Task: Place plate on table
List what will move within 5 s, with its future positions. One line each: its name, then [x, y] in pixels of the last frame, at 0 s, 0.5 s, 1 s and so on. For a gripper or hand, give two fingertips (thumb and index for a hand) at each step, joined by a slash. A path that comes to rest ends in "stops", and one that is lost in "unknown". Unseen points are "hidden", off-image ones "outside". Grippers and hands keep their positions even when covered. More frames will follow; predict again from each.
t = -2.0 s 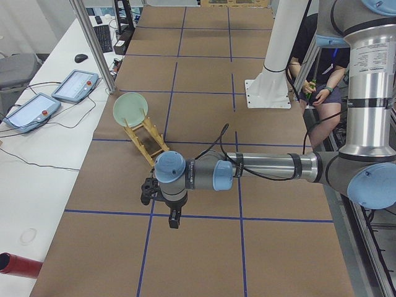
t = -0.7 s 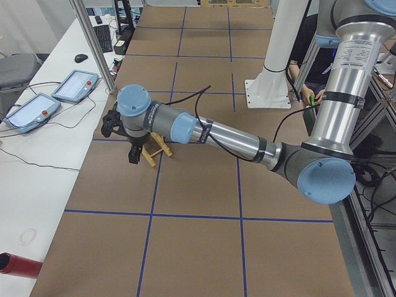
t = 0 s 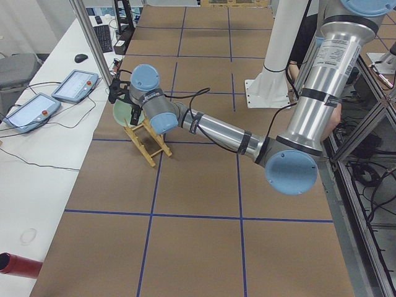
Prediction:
pale green plate: [130, 109] [130, 109] [130, 109] [130, 109] [130, 109] [130, 109] [129, 108] [123, 104] [133, 97] [148, 87] [162, 82]
black robot gripper: [133, 126]/[135, 122] [134, 119]/[136, 116] [135, 113]/[137, 109] [136, 106]/[138, 103] [136, 106]/[138, 103] [136, 105]/[138, 103] [135, 104]/[136, 102] [127, 97]/[129, 96] [136, 87]/[137, 85] [151, 74]/[151, 73] [164, 68]/[164, 66]

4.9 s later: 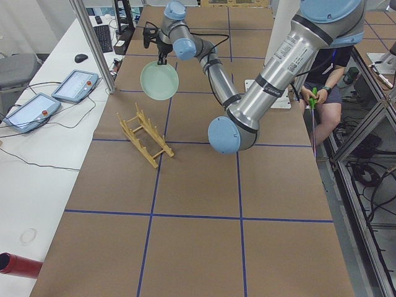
pale green plate: [160, 80] [168, 88] [176, 96] [182, 103] [181, 107] [180, 111] stops
green-handled reacher stick: [314, 118] [314, 119] [315, 121] stops
black robot gripper: [161, 65]/[162, 63] [171, 76]/[172, 74] [181, 87]/[183, 85] [188, 94]/[189, 92] [184, 88]/[184, 84] [176, 89]/[175, 85] [158, 112]/[156, 108] [150, 146]/[148, 143] [166, 205]/[165, 201] [172, 220]/[172, 216] [174, 223]/[174, 219]
human hand on the right: [317, 97]/[316, 103] [316, 95]/[315, 102] [315, 94]/[315, 100] [314, 90]/[314, 95] [318, 72]/[315, 76] [321, 59]/[315, 61] outside outside [317, 99]/[317, 105] [319, 95]/[319, 102] outside

